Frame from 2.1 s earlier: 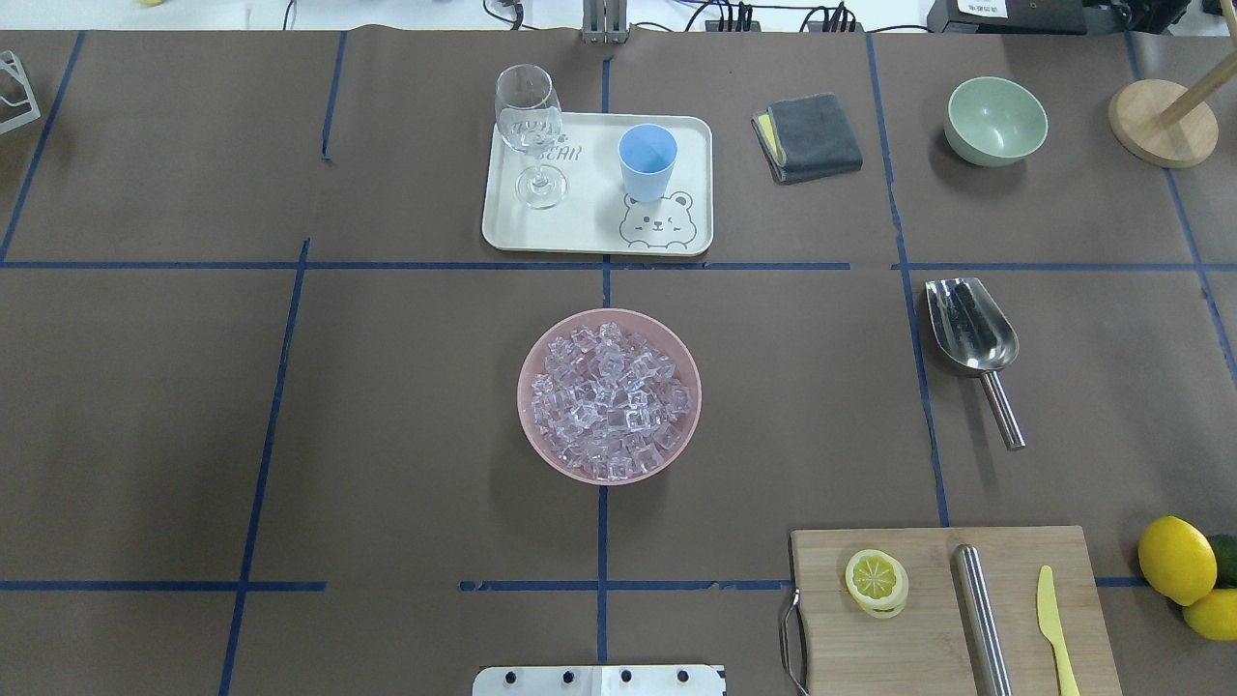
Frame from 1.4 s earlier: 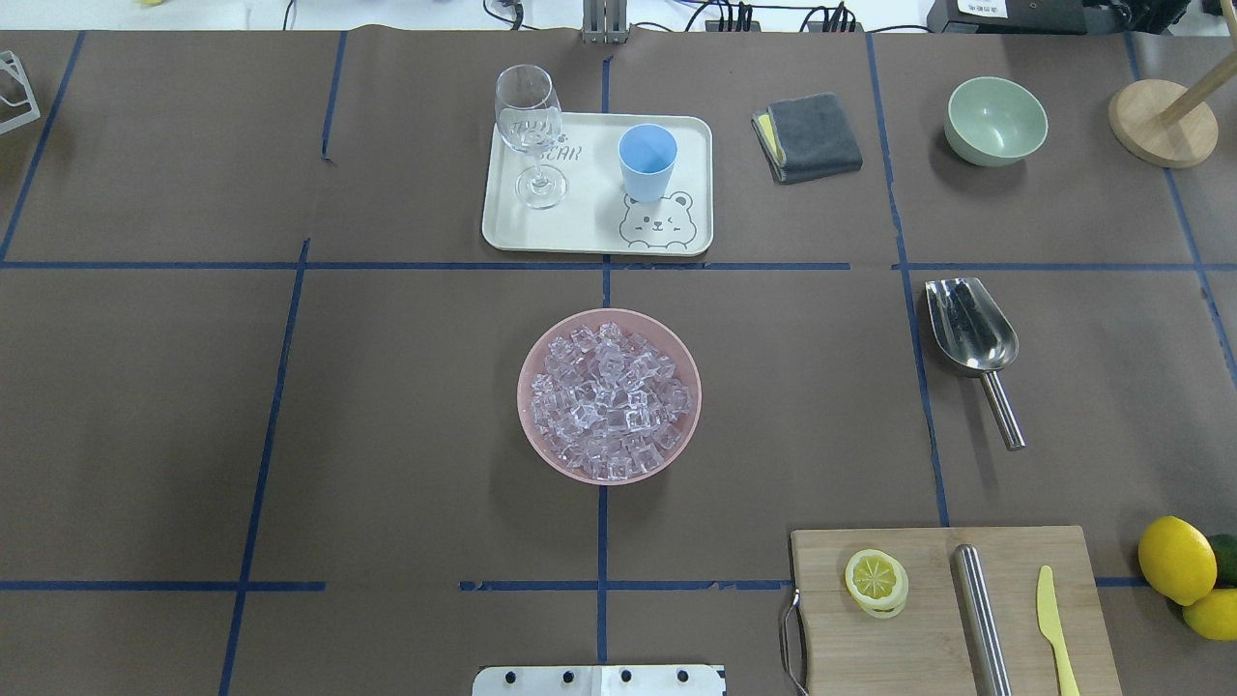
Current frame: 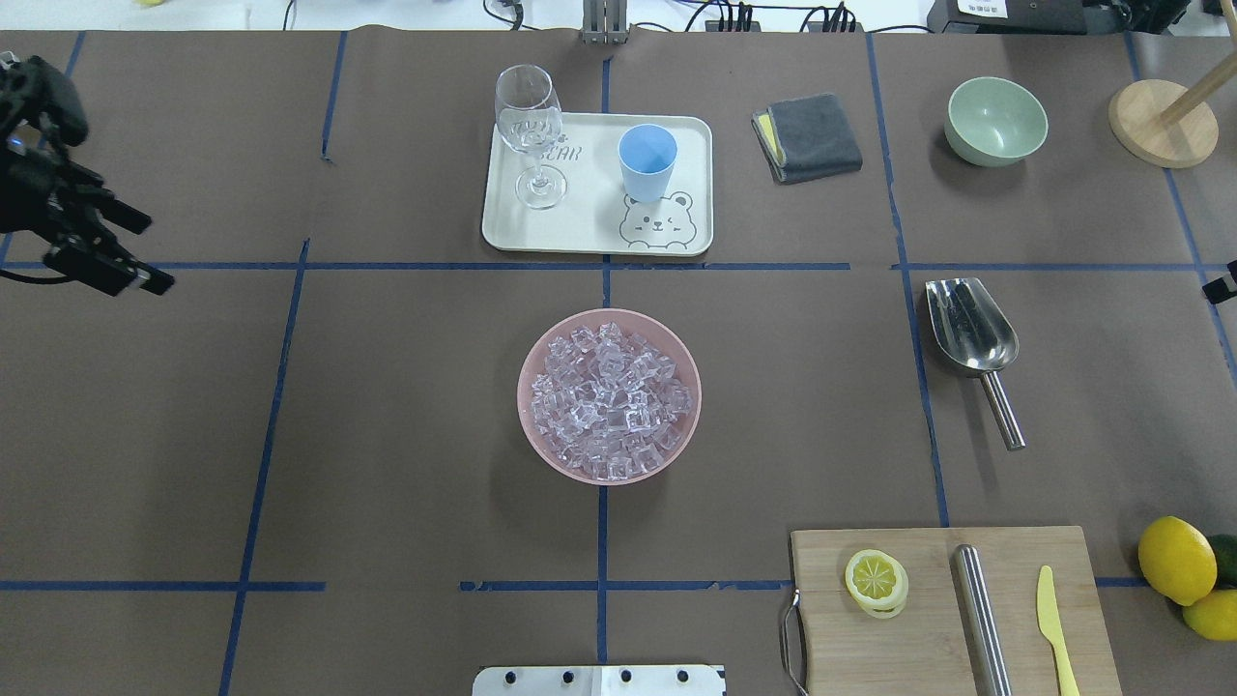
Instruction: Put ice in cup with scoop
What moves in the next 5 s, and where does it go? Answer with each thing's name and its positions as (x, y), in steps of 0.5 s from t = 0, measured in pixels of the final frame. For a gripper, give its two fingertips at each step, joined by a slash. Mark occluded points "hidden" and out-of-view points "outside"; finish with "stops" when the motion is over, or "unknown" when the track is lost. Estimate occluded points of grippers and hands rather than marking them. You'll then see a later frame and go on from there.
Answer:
metal ice scoop: (976, 342) (976, 342) (976, 342) (976, 342) (976, 342) (976, 342) (976, 342) (976, 341) (974, 326) (972, 312) (967, 299)
robot's left gripper: (143, 230)/(163, 286) (350, 277)/(352, 348) (472, 340)/(474, 415) (475, 365)/(477, 437) (483, 367)/(485, 439) (472, 360)/(467, 431) stops
robot's right gripper: (1208, 297)/outside (1184, 303)/outside (1139, 317)/(1197, 302) (1098, 351)/(1156, 333) (1057, 402)/(1123, 388) (977, 427)/(1048, 424) (959, 439)/(1031, 438) (968, 440)/(1037, 440) (978, 441)/(1023, 441) (992, 438)/(1010, 436) (999, 405)/(1016, 400)

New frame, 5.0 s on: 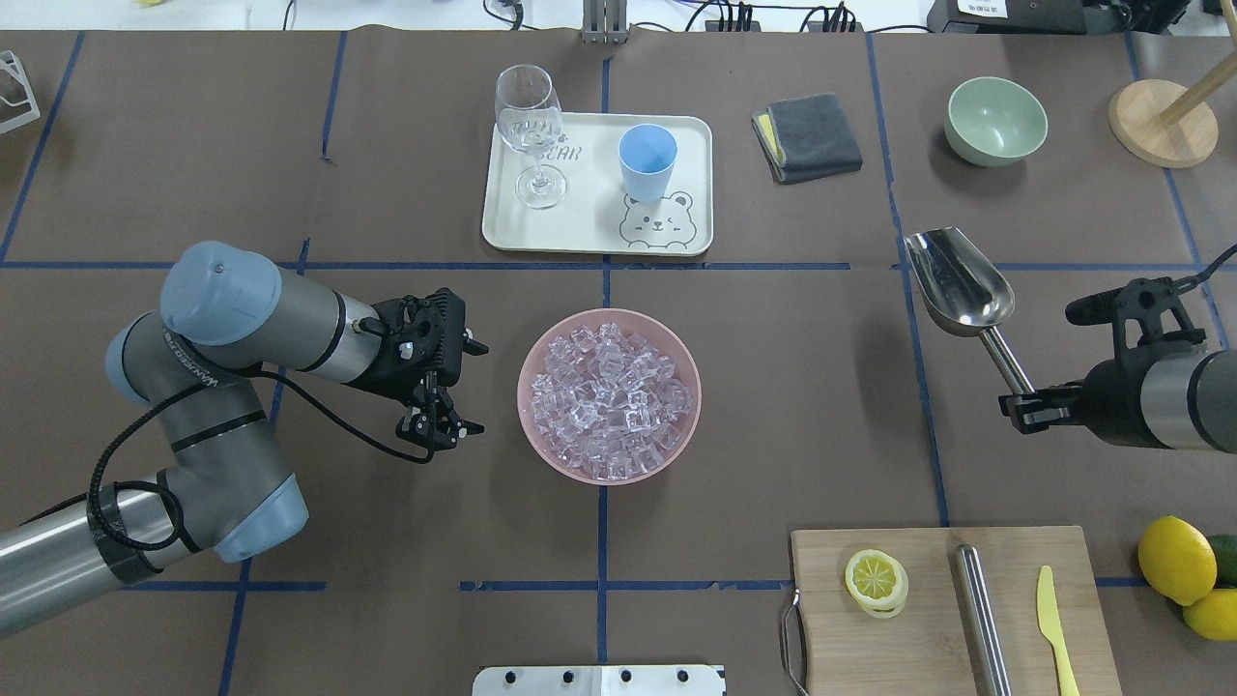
metal ice scoop: (970, 298) (896, 311) (780, 311) (718, 330) (708, 366) (698, 403) hidden hidden hidden hidden (653, 433)
robot's left gripper: (481, 355)/(476, 428) (482, 356)/(477, 428) (482, 357)/(477, 429) (482, 357)/(477, 429) (491, 364)/(488, 435) (498, 364)/(496, 434) stops
robot's right gripper: (1000, 406)/(1017, 401) (959, 415)/(973, 406) (857, 384)/(869, 370) (820, 400)/(831, 381) (825, 437)/(835, 416) (815, 436)/(824, 413) (796, 442)/(805, 419) (790, 450)/(798, 427) (783, 450)/(791, 428) stops

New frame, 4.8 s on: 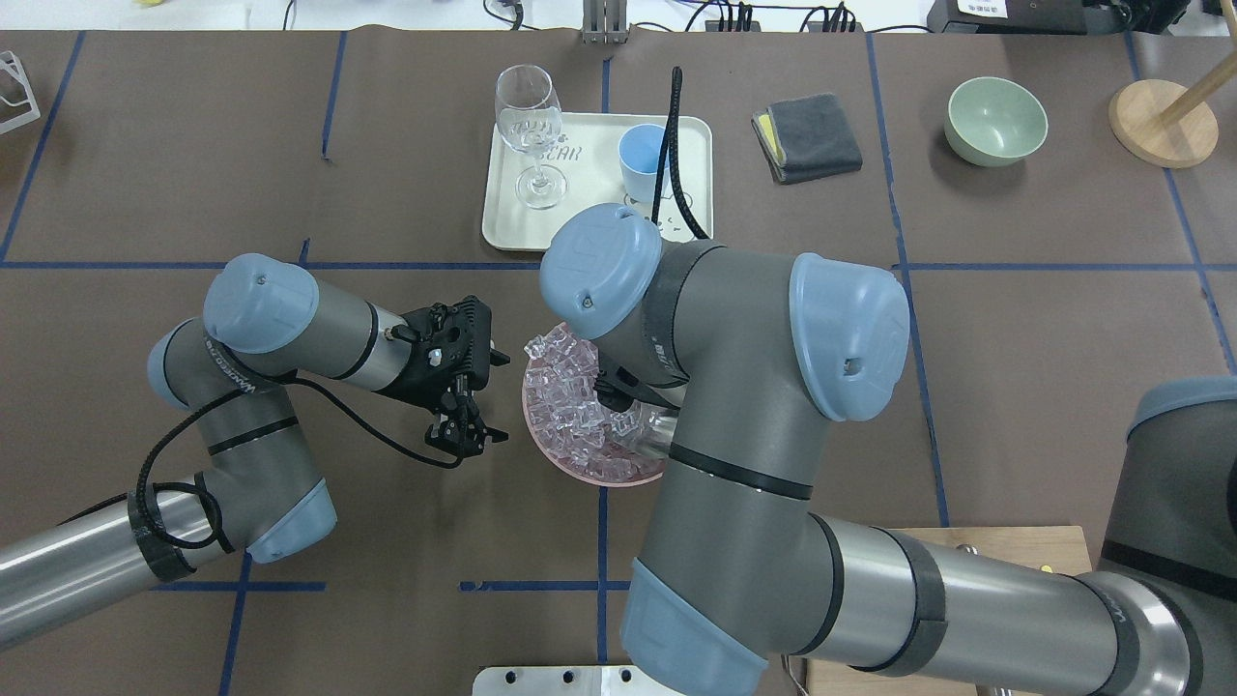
robot's right gripper: (783, 456)/(790, 435) (787, 458)/(793, 438) (777, 463)/(783, 443) (790, 472)/(796, 453) (778, 471)/(783, 452) (768, 470)/(775, 452) (766, 471)/(773, 454) (768, 475)/(775, 457) (757, 474)/(765, 457) (763, 479)/(770, 461) (769, 481)/(778, 464)

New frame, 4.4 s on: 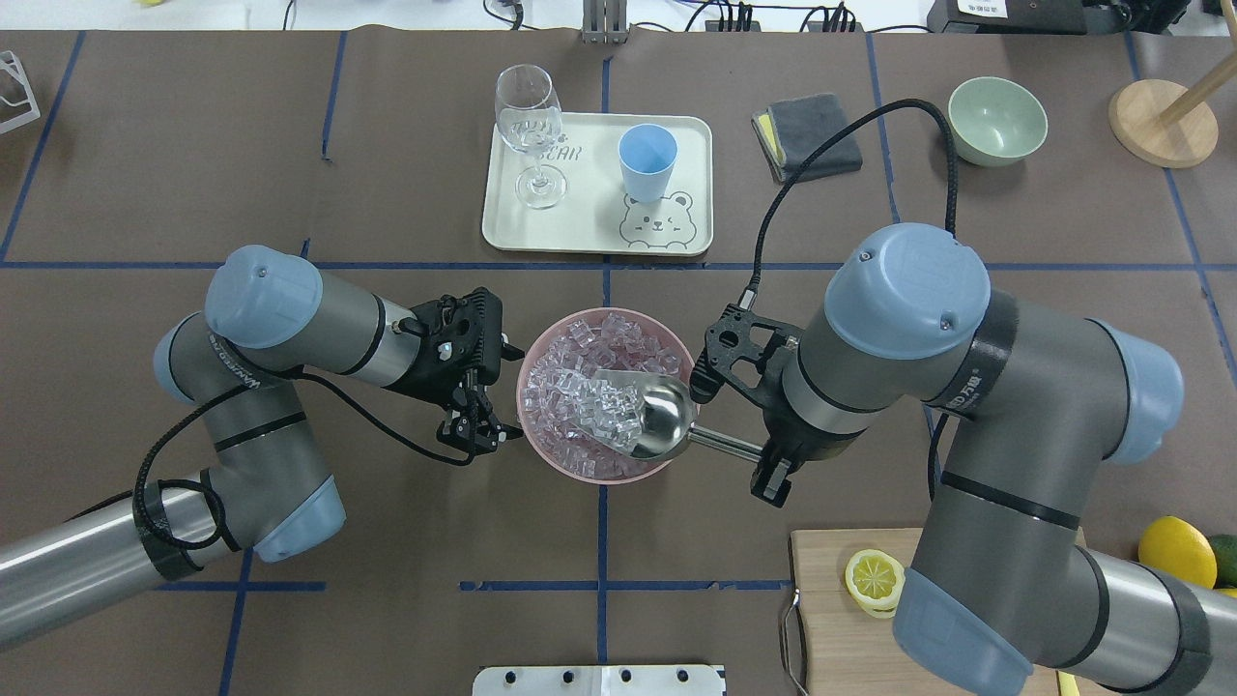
metal ice scoop: (651, 420) (656, 421) (661, 422) (667, 422) (675, 418) (684, 404) (689, 382) (690, 359) (696, 313) (700, 253) (698, 208)
robot's right gripper: (760, 478)/(768, 460) (769, 481)/(777, 464) (769, 480)/(778, 462) (771, 476)/(780, 460) (777, 473)/(786, 457) (783, 463)/(792, 447) (787, 447)/(796, 432) (785, 435)/(795, 420) (779, 406)/(791, 393) (764, 327)/(779, 318) (748, 283)/(765, 275)

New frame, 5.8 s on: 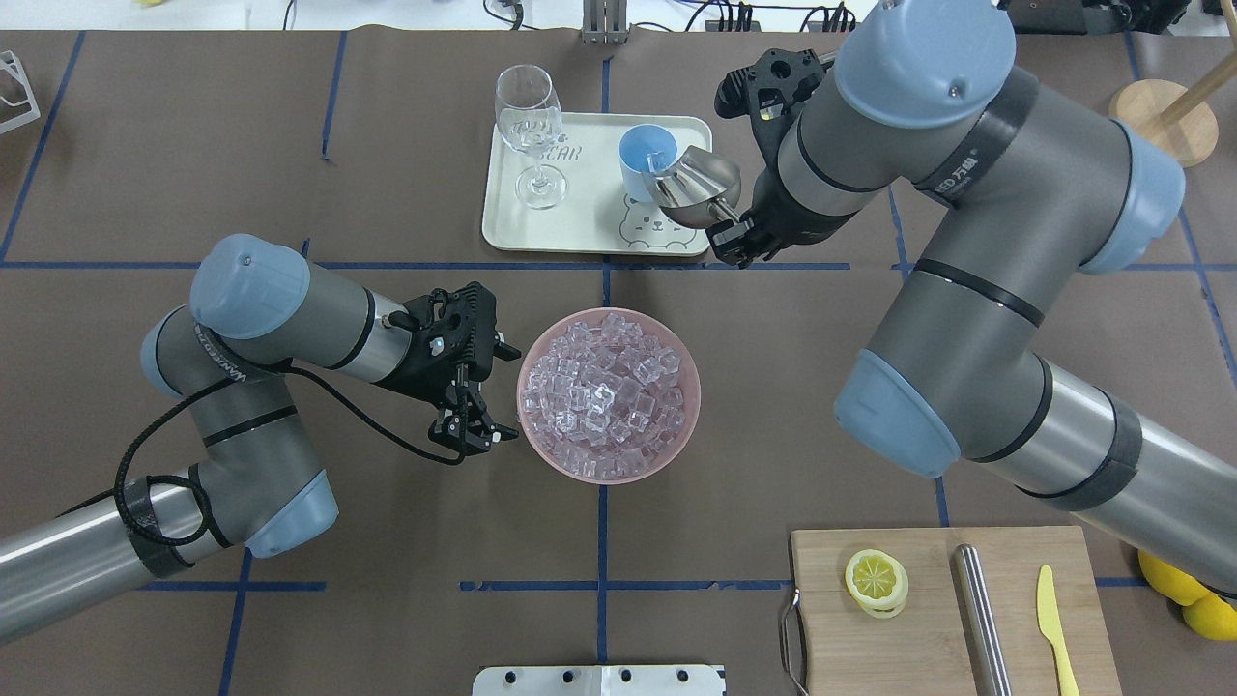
metal ice scoop: (700, 191) (698, 183) (783, 208) (877, 237) (955, 271) (976, 300) (987, 328) (985, 342) (988, 349) stops
robot's left gripper: (513, 360)/(510, 433) (512, 360)/(509, 433) (501, 339)/(502, 410) (472, 281)/(479, 352) (392, 181)/(408, 252) (266, 144)/(289, 208) (164, 116)/(211, 171) (77, 124)/(137, 172) (66, 129)/(127, 176) (61, 132)/(123, 178) (28, 131)/(95, 176)
robot's right gripper: (739, 260)/(757, 254) (728, 247)/(748, 242) (793, 272)/(814, 270) (890, 308)/(910, 308) (969, 346)/(988, 348) (1001, 383)/(1020, 385) (997, 421)/(1015, 422) (983, 438)/(1001, 439) (986, 442)/(1003, 443) (976, 449)/(1013, 451) (959, 449)/(1032, 453)

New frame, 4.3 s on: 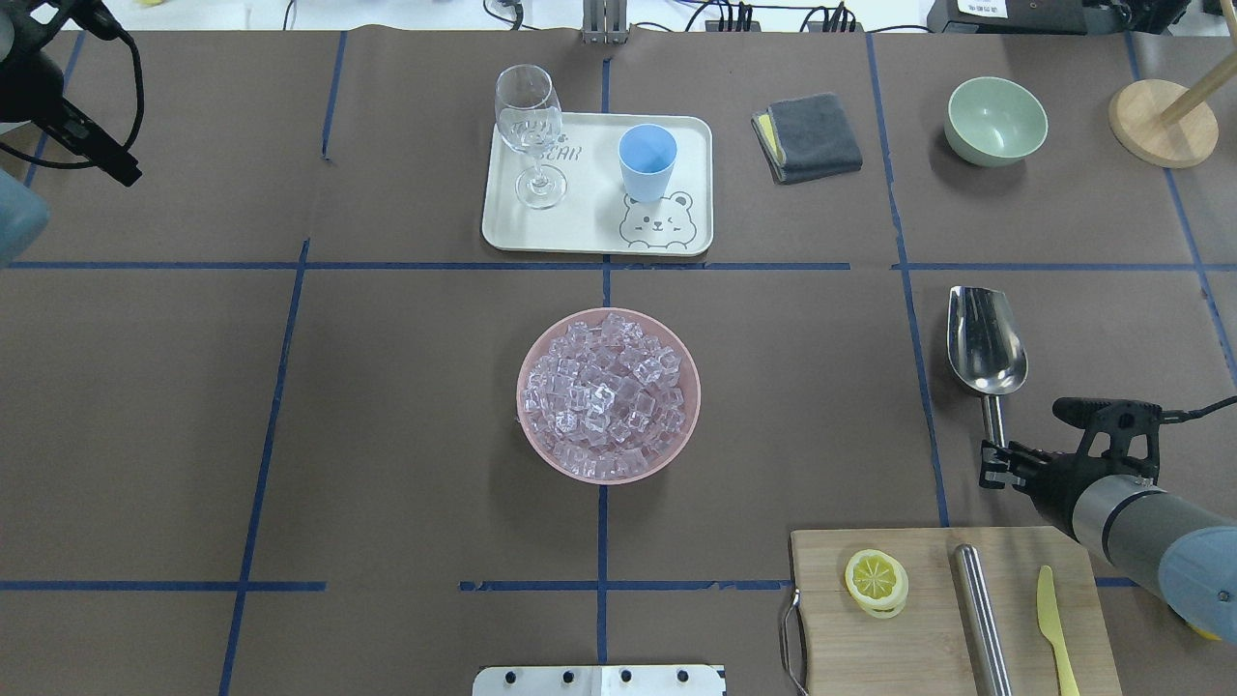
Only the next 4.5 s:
robot's left gripper: (63, 131)/(125, 178) (53, 131)/(116, 177) outside/(27, 159) outside outside outside outside outside outside outside
robot's right gripper: (982, 447)/(1004, 448) (961, 450)/(1033, 453) (972, 431)/(1046, 437) (1068, 365)/(1142, 367) (1191, 306)/outside outside outside outside outside outside

